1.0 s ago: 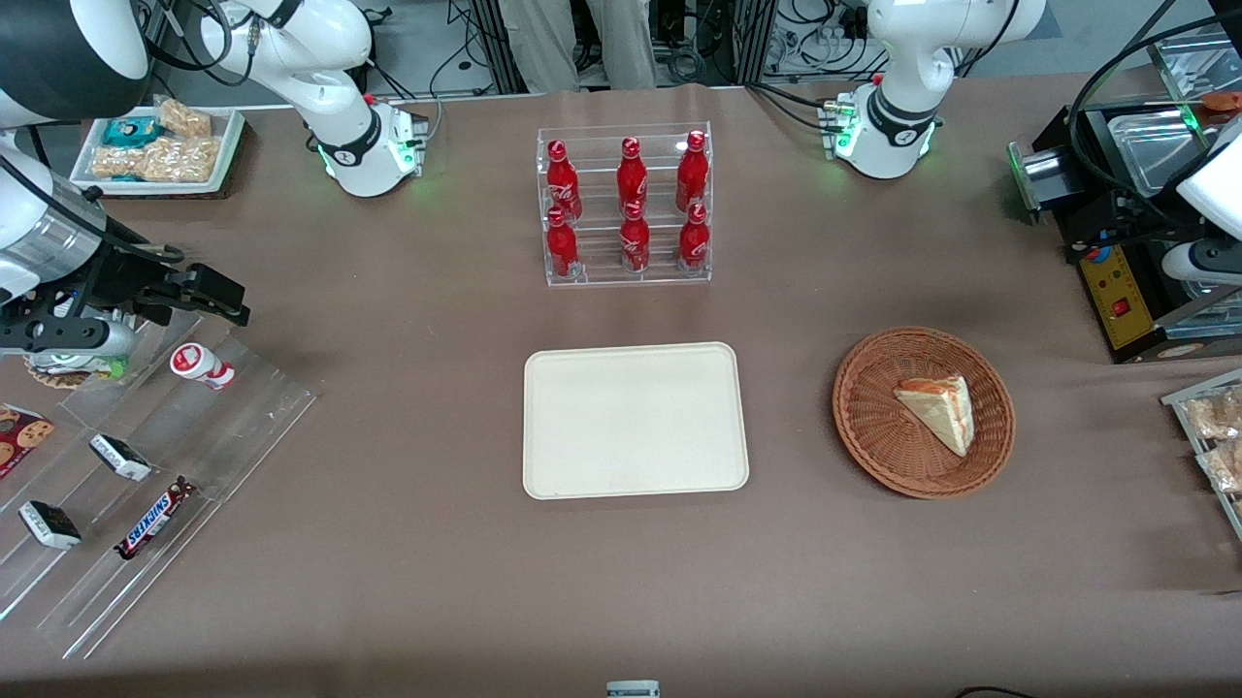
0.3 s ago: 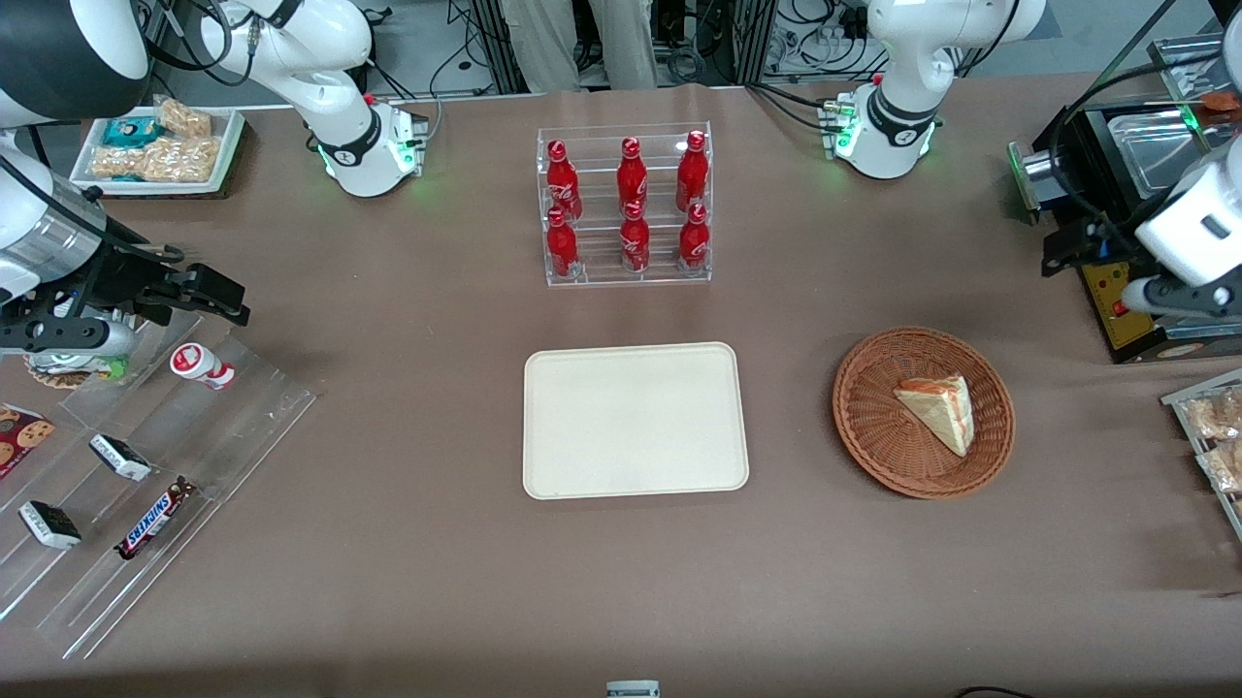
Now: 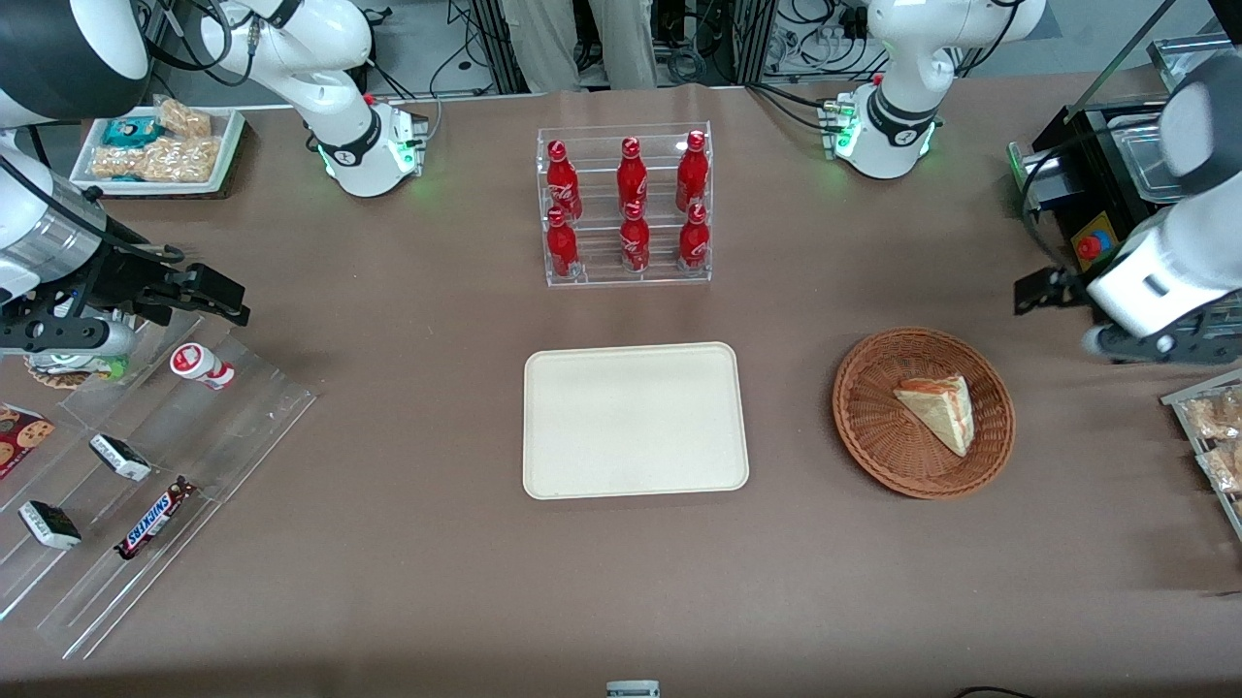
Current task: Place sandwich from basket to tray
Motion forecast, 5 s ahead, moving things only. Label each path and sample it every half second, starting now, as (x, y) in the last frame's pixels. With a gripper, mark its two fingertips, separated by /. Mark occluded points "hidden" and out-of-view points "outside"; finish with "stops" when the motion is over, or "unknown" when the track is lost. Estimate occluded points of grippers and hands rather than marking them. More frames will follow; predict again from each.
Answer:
triangular sandwich: (941, 409) (941, 409) (941, 409) (924, 410) (901, 413) (755, 445) (639, 439) (631, 442) stops
gripper: (1020, 309)/(1093, 316) (965, 364)/(1023, 356) (945, 409)/(976, 373) (937, 413)/(954, 392) (905, 404)/(913, 398) (749, 423)/(758, 421) (630, 413)/(638, 412) (628, 421)/(640, 420) (623, 407)/(676, 399) (761, 421)/(822, 394) (930, 399)/(995, 372)

